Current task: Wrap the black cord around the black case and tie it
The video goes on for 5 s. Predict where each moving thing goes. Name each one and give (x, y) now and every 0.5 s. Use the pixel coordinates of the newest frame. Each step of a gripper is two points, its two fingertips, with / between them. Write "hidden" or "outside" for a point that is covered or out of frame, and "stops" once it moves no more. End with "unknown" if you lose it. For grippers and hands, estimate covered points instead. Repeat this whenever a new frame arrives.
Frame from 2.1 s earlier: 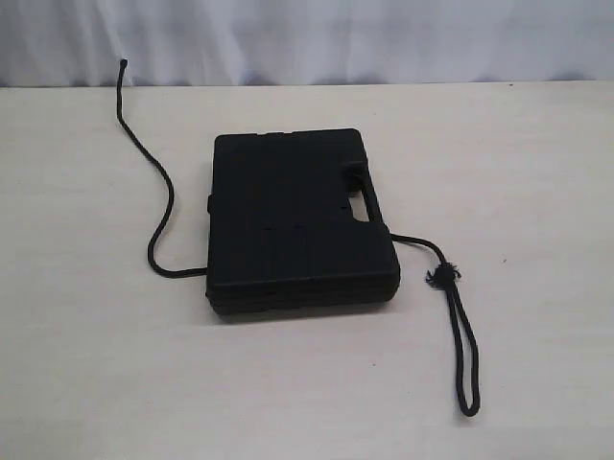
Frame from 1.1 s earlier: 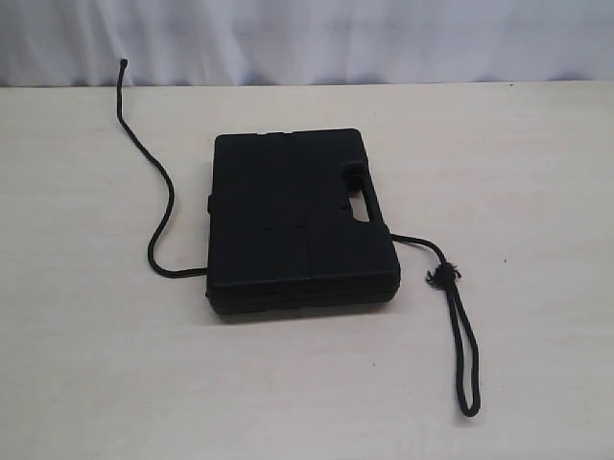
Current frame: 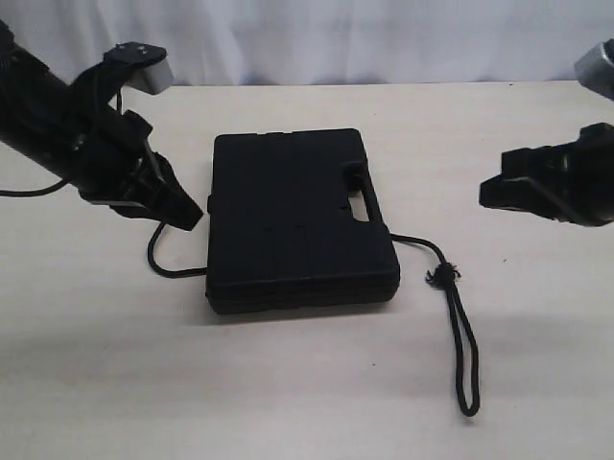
black plastic case: (297, 220) (297, 220) (297, 220) (305, 197) (260, 180) (268, 174) (268, 174) (268, 174) (272, 174) (277, 174) (287, 177)
robot's left gripper: (195, 220)/(197, 221) (245, 235)/(262, 269) (235, 192)/(253, 230) (194, 149)/(211, 194) (123, 153)/(147, 215) (158, 220)/(192, 268) (144, 181)/(198, 268) (196, 183)/(245, 279) (250, 170)/(311, 242) (264, 173)/(318, 231) (271, 175)/(327, 233)
robot's right gripper: (479, 193)/(498, 198) (383, 190)/(419, 190) (352, 213)/(370, 213) (355, 155)/(372, 160) (275, 101)/(293, 115) (274, 94)/(292, 110) (274, 94)/(291, 109) (274, 94)/(291, 109) (273, 94)/(291, 109) (276, 93)/(293, 108) (280, 91)/(298, 106)

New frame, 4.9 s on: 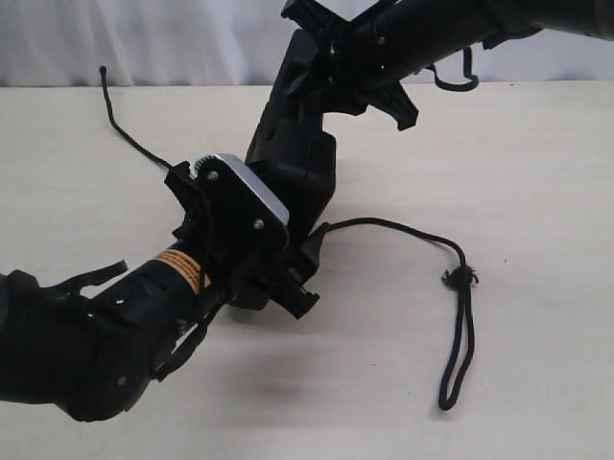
black plastic case: (284, 175) (299, 184) (306, 186) (301, 180) (302, 180) (303, 181) (301, 180) (301, 180) (301, 180) (301, 180) (306, 183)
black cord: (290, 242) (290, 242) (290, 242) (290, 242) (290, 242) (290, 242) (276, 224) (286, 211) (290, 201) (286, 194) (275, 187)
robot's left gripper: (273, 175)/(328, 233) (274, 190)/(322, 244) (277, 195)/(321, 253) (263, 189)/(310, 238) (264, 192)/(310, 241) (264, 196)/(310, 245) (258, 195)/(305, 242) stops
robot's right gripper: (280, 90)/(298, 106) (305, 68)/(351, 114) (457, 115)/(503, 104) (530, 312)/(512, 255) (488, 290)/(465, 260) (472, 289)/(449, 267) (415, 269)/(416, 259) (456, 237)/(460, 229) (459, 221)/(466, 216) (446, 190)/(454, 184) (431, 175)/(440, 168)

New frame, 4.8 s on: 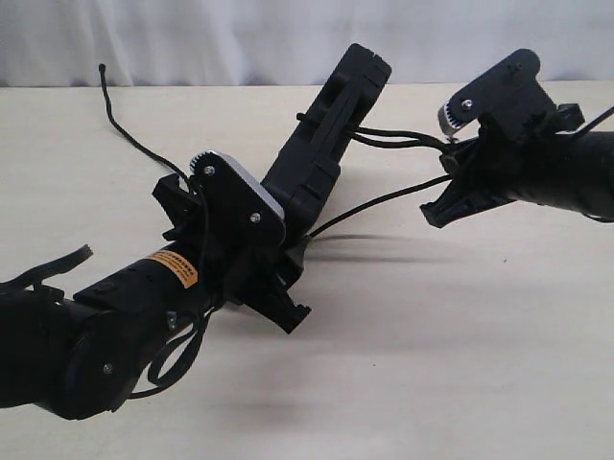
black plastic case: (301, 180) (314, 187) (317, 193) (321, 198) (324, 204) (332, 223) (340, 242) (347, 261) (346, 264) stops
black cord: (282, 187) (264, 187) (262, 189) (259, 191) (257, 194) (262, 199) (266, 204) (271, 209) (272, 213) (272, 216) (271, 219)
robot's left gripper: (259, 197)/(305, 244) (273, 207)/(315, 259) (270, 219)/(315, 276) (265, 216)/(320, 287) (236, 100)/(281, 91) (290, 106)/(330, 86) (317, 104)/(319, 103) (327, 112)/(329, 112) (352, 141)/(354, 141) (344, 149)/(346, 149) (348, 166)/(350, 166)
robot's right gripper: (442, 163)/(451, 157) (402, 186)/(411, 179) (388, 197)/(397, 192) (389, 197)/(398, 192) (386, 201)/(395, 197) (385, 202)/(394, 197) (375, 205)/(402, 194) (435, 192)/(488, 178) (403, 266)/(441, 219) (387, 273)/(422, 231) (379, 260)/(383, 255)

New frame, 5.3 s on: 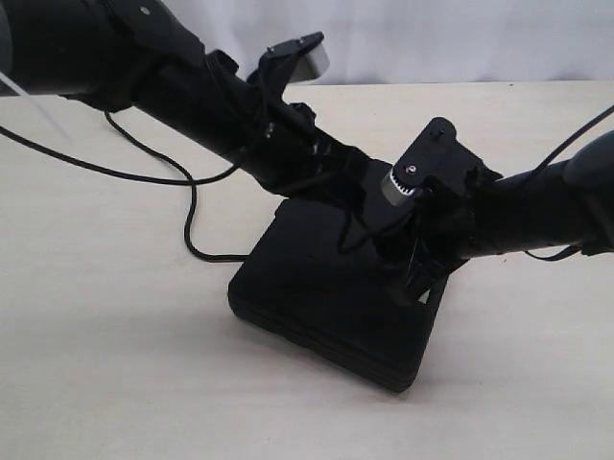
black cord: (271, 220) (269, 219) (269, 220) (269, 220) (270, 218) (269, 208) (269, 205) (269, 204) (277, 205) (292, 205) (296, 203)
robot's left gripper: (358, 198)/(360, 198) (324, 179)/(326, 179) (318, 176)/(320, 176) (320, 179)/(322, 180) (335, 166)/(338, 166) (343, 176)/(348, 177) (280, 107)/(326, 128) (139, 159)/(184, 150) (167, 160)/(185, 153) (206, 174)/(207, 174) (181, 182)/(181, 182)
robot's right gripper: (377, 247)/(380, 242) (365, 259)/(388, 228) (389, 241)/(410, 198) (371, 287)/(374, 238) (368, 263)/(370, 253) (374, 233)/(376, 222) (374, 232)/(376, 221) (374, 232)/(377, 222) (373, 232)/(377, 222) (373, 232)/(377, 222) (375, 219)/(380, 210)

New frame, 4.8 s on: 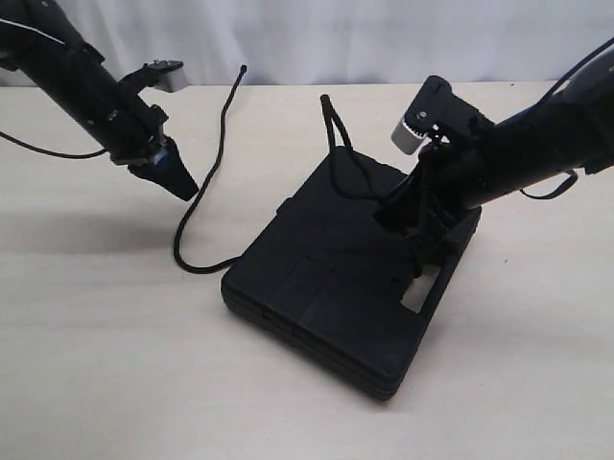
black cord: (296, 203) (296, 203) (296, 203) (296, 203) (296, 195) (299, 192) (316, 207) (313, 229) (314, 232) (315, 238) (318, 236)
robot's left gripper: (192, 194)/(192, 194) (190, 161)/(209, 170) (187, 157)/(214, 171) (195, 170)/(221, 180) (202, 171)/(204, 172) (196, 172)/(197, 174) (190, 212)/(191, 215) (194, 220)/(195, 223) (192, 229)/(192, 232) (193, 227)/(193, 230) (230, 228)/(230, 230)
robot's right gripper: (376, 221)/(381, 212) (375, 219)/(380, 210) (375, 216)/(380, 207) (375, 215)/(381, 206) (367, 204)/(373, 197) (360, 185)/(367, 180) (400, 195)/(406, 192) (403, 233)/(408, 230) (415, 224)/(419, 223) (408, 245)/(411, 245) (382, 264)/(385, 262)

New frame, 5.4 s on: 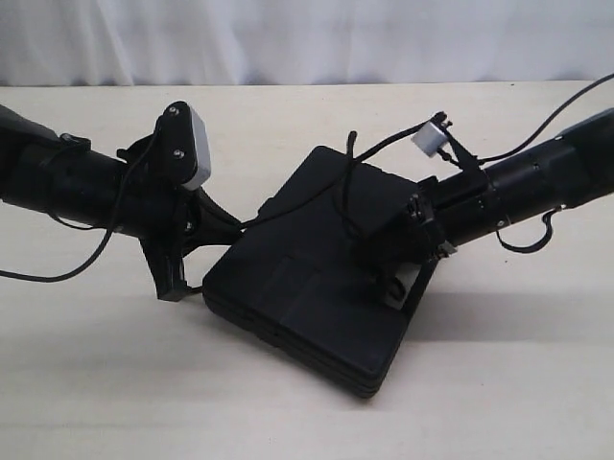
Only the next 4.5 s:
black plastic case: (331, 267) (331, 267) (331, 267) (331, 267) (331, 267) (331, 267) (331, 267) (331, 267) (337, 275) (355, 256)
black cord: (320, 235) (313, 238) (307, 240) (307, 239) (296, 229) (288, 220) (280, 211) (273, 201) (267, 204) (256, 200)
robot's left gripper: (235, 233)/(235, 236) (234, 232)/(234, 235) (234, 232)/(234, 235) (232, 221)/(236, 241) (257, 55)/(285, 99) (298, 106)/(324, 142) (304, 107)/(305, 109) (223, 19)/(225, 21) outside outside
robot's right gripper: (352, 262)/(358, 256) (382, 194)/(417, 198) (329, 151)/(359, 189) (350, 159)/(352, 163) (358, 55)/(360, 58) (344, 40)/(346, 42) (363, 39)/(395, 70) (435, 248)/(490, 251) (407, 278)/(441, 287) (447, 255)/(461, 260)

